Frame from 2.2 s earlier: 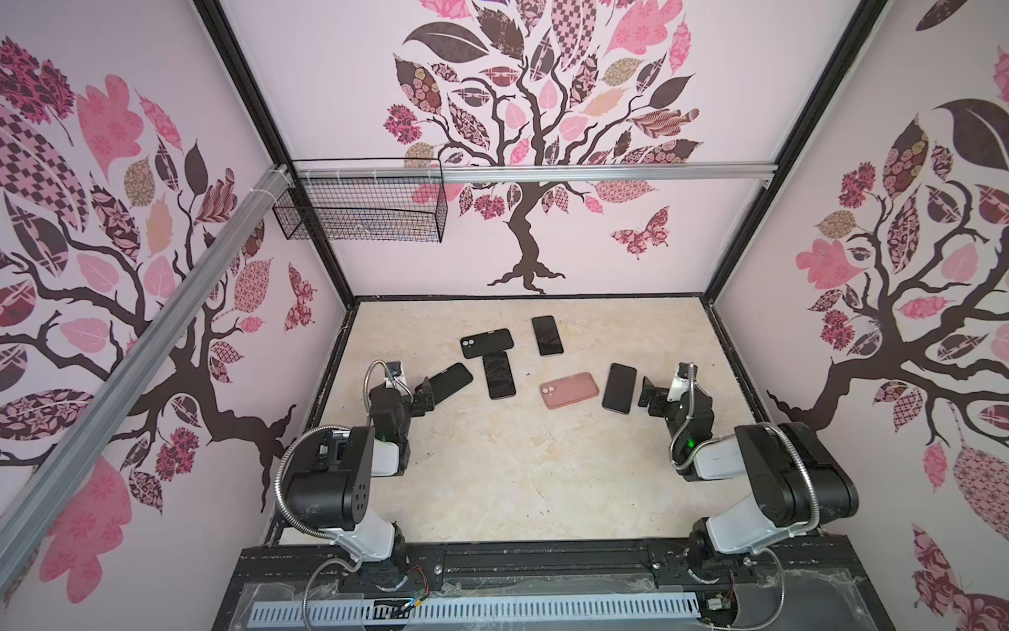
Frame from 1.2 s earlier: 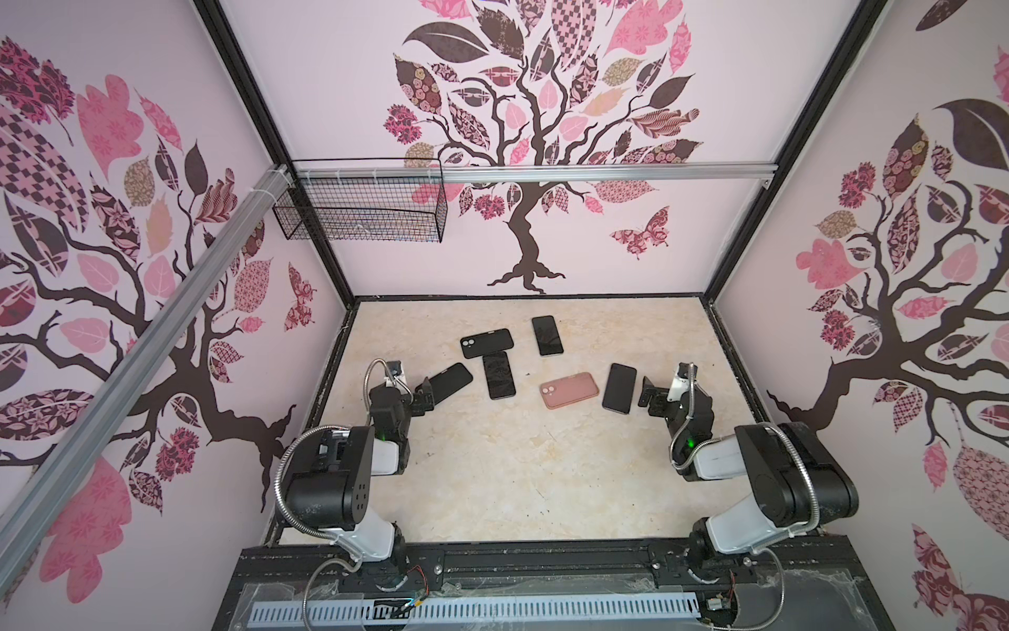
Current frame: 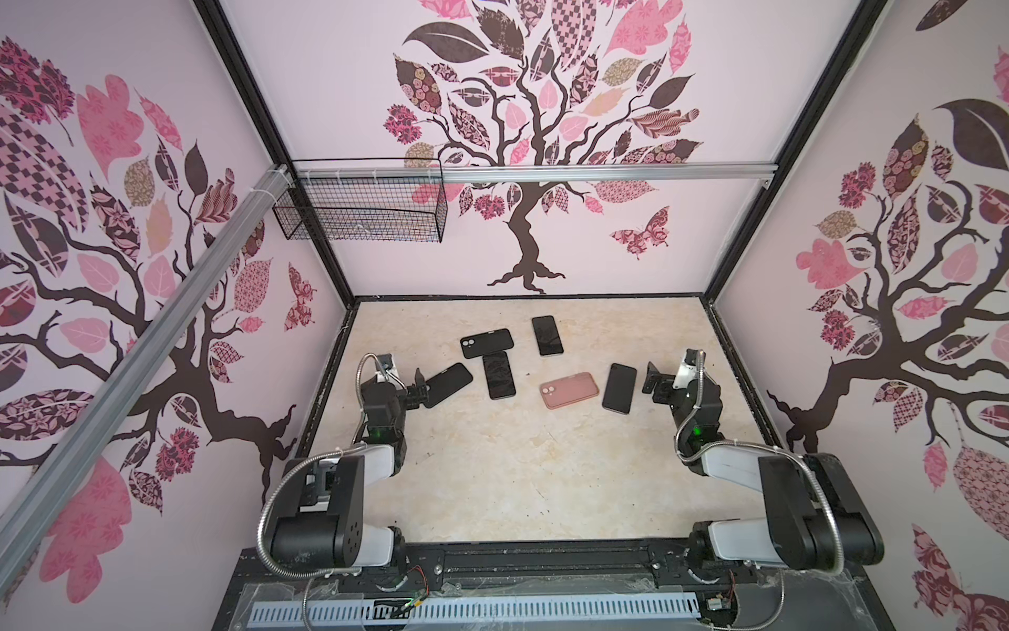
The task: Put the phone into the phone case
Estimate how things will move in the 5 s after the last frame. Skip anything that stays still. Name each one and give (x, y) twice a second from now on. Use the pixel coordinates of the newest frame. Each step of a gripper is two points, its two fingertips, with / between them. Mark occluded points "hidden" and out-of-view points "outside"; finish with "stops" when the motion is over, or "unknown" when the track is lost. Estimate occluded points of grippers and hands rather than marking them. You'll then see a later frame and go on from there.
pink phone case: (569, 390) (569, 390) (569, 390) (569, 390) (569, 390) (569, 390) (568, 390) (564, 399) (558, 410) (553, 417) (552, 418)
left gripper: (419, 371)/(393, 369) (432, 354)/(407, 352) (444, 360)/(422, 355) (453, 384)/(438, 370) stops
right gripper: (650, 364)/(676, 366) (647, 348)/(671, 348) (632, 347)/(651, 342) (606, 362)/(620, 351) (589, 373)/(600, 362) (589, 383)/(594, 372) (590, 386)/(590, 378) (586, 398)/(586, 390) (582, 412)/(582, 404) (576, 420)/(576, 412) (574, 421)/(574, 413)

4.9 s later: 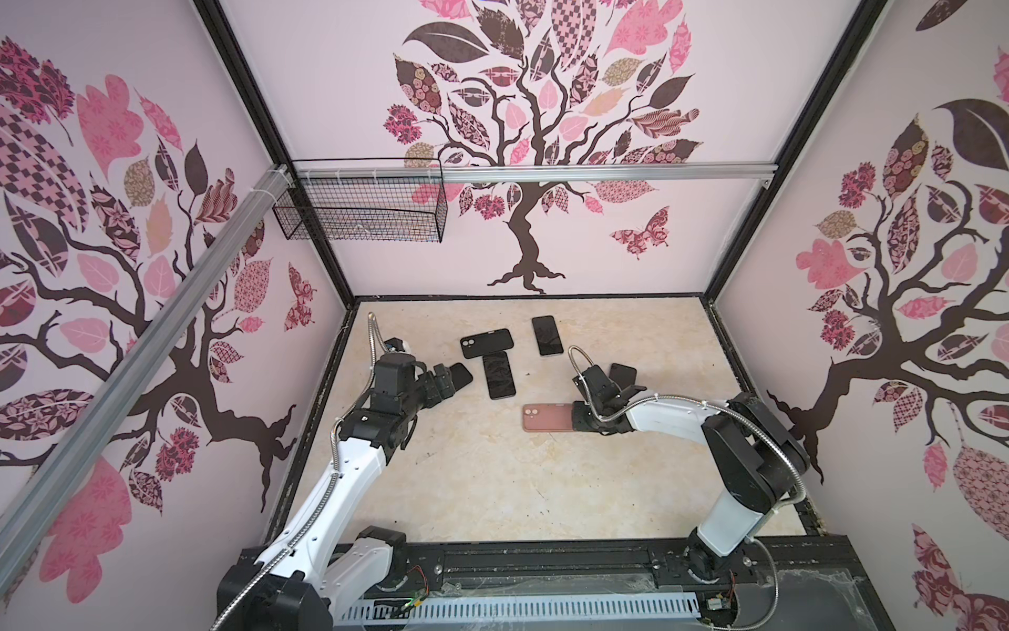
black smartphone: (620, 388) (620, 388) (620, 388) (620, 388) (620, 388) (619, 388) (618, 387) (612, 389) (590, 389) (557, 393) (531, 398)
left gripper: (452, 383)/(438, 369) (452, 383)/(438, 369) (453, 385)/(439, 370) (454, 387)/(440, 371) (456, 388)/(442, 372) (456, 388)/(443, 372) (454, 388)/(442, 372) (459, 391)/(446, 374) (471, 386)/(460, 370) (487, 377)/(479, 363) (498, 371)/(490, 358)
right gripper: (574, 421)/(574, 413) (574, 423)/(574, 412) (587, 406)/(594, 395) (600, 391)/(616, 381) (599, 395)/(619, 390) (598, 397)/(621, 396) (600, 396)/(620, 396) (601, 400)/(618, 397) (583, 404)/(598, 398) (553, 412)/(565, 402) (531, 418)/(542, 407)

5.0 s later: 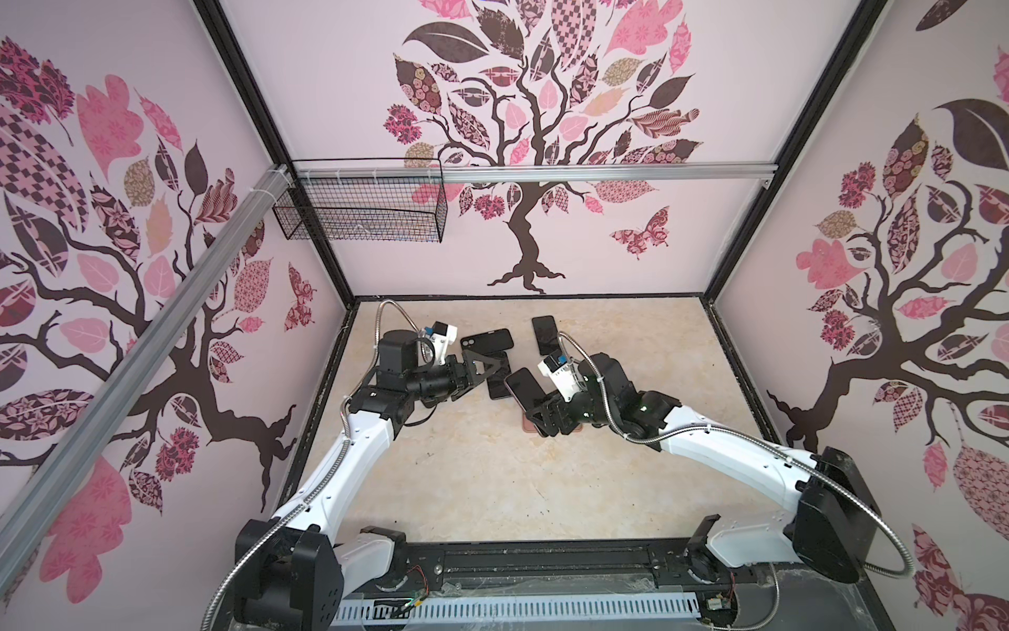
black smartphone: (531, 398) (515, 402) (517, 402) (518, 403) (521, 401) (519, 381) (518, 361) stops
left gripper: (498, 371)/(490, 358) (503, 377)/(497, 366) (502, 387)/(498, 381) (500, 391)/(499, 386) (500, 389)/(499, 384) (494, 375)/(493, 369) (487, 362)/(487, 355) (483, 357)/(483, 349) (482, 358)/(481, 351) stops
right gripper: (531, 418)/(542, 407) (519, 424)/(530, 413) (519, 424)/(530, 413) (521, 425)/(532, 414) (532, 427)/(544, 413) (546, 416)/(552, 405) (559, 404)/(560, 396) (556, 388)/(556, 380) (550, 379)/(551, 371) (546, 375)/(548, 368) (546, 369)/(549, 362)

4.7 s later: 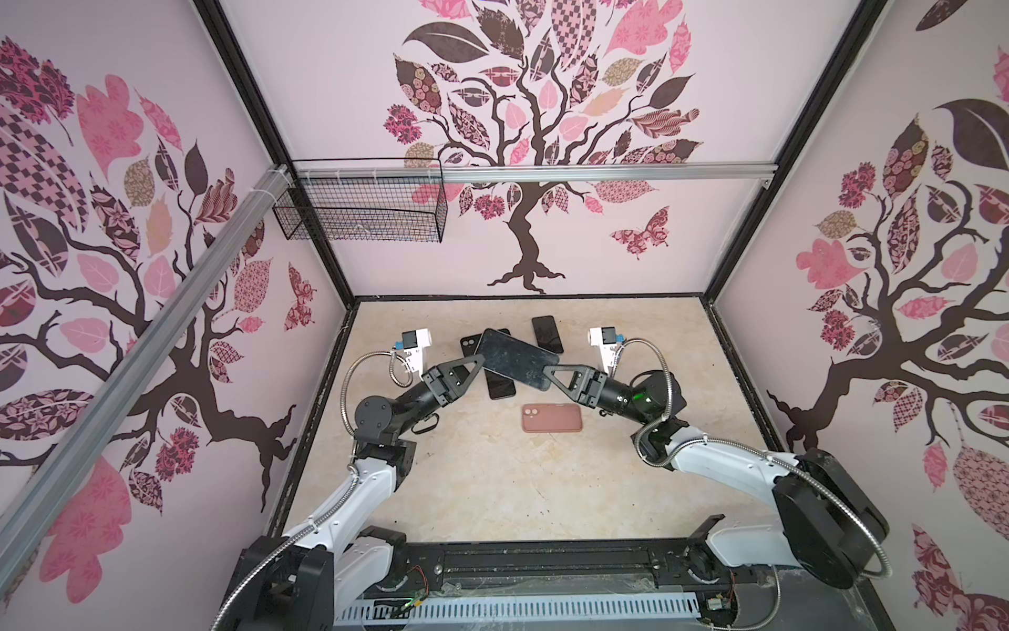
black smartphone: (517, 360) (522, 357) (527, 355) (557, 372) (565, 394) (561, 406) (557, 409) stops
left gripper: (482, 363)/(481, 353) (479, 367)/(477, 357) (475, 370)/(474, 361) (470, 382)/(464, 371) (478, 400)/(470, 391) (494, 412)/(487, 403) (509, 415)/(503, 407) (520, 417)/(516, 410) stops
right gripper: (544, 372)/(547, 366) (548, 366)/(552, 359) (553, 360)/(556, 353) (578, 373)/(579, 365) (587, 391)/(586, 383) (583, 401)/(582, 393) (579, 403)/(578, 395) (576, 403)/(575, 395) stops

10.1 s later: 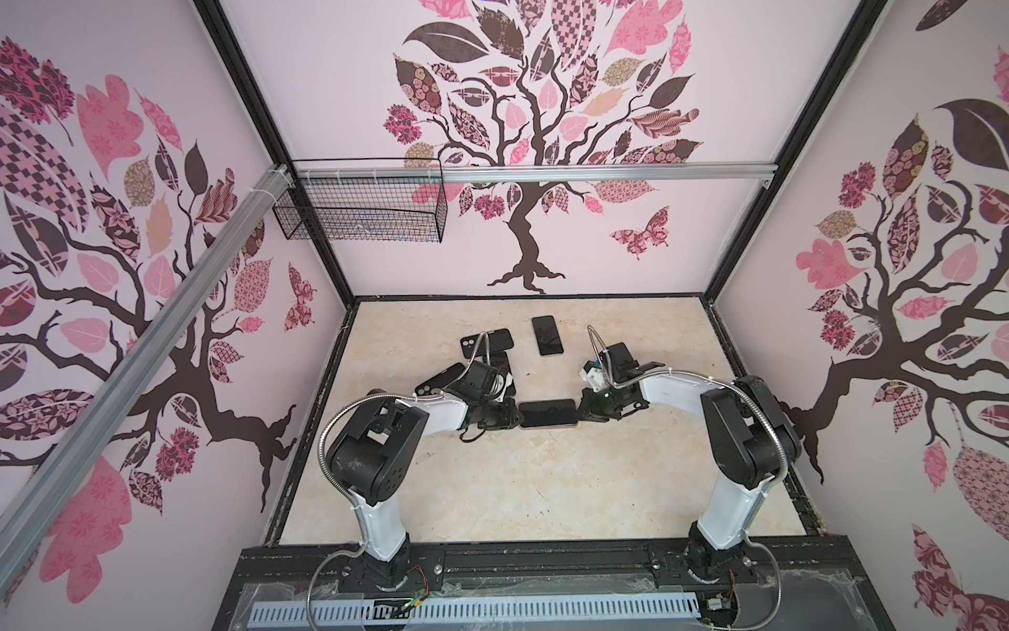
pink phone case: (549, 415) (549, 415) (549, 415) (548, 414) (544, 412) (542, 410) (542, 410) (542, 410) (542, 410) (542, 410) (539, 435)
black smartphone: (549, 413) (549, 413) (549, 413) (548, 413) (544, 410) (542, 409) (542, 409) (542, 409) (542, 409) (542, 409) (539, 434)
left gripper: (522, 420)/(520, 412) (522, 420)/(520, 412) (522, 420)/(519, 412) (521, 419)/(518, 411) (518, 418)/(516, 410) (516, 416)/(514, 409) (517, 416)/(515, 409) (518, 416)/(516, 409) (522, 416)/(519, 409) (522, 416)/(519, 409) (513, 438)/(511, 430)
right gripper: (577, 418)/(577, 412) (576, 417)/(576, 411) (576, 417)/(576, 410) (575, 416)/(575, 410) (572, 414)/(572, 408) (569, 413)/(569, 407) (566, 412)/(566, 406) (562, 413)/(562, 406) (561, 413)/(561, 407) (562, 413)/(562, 407) (565, 442)/(565, 435)

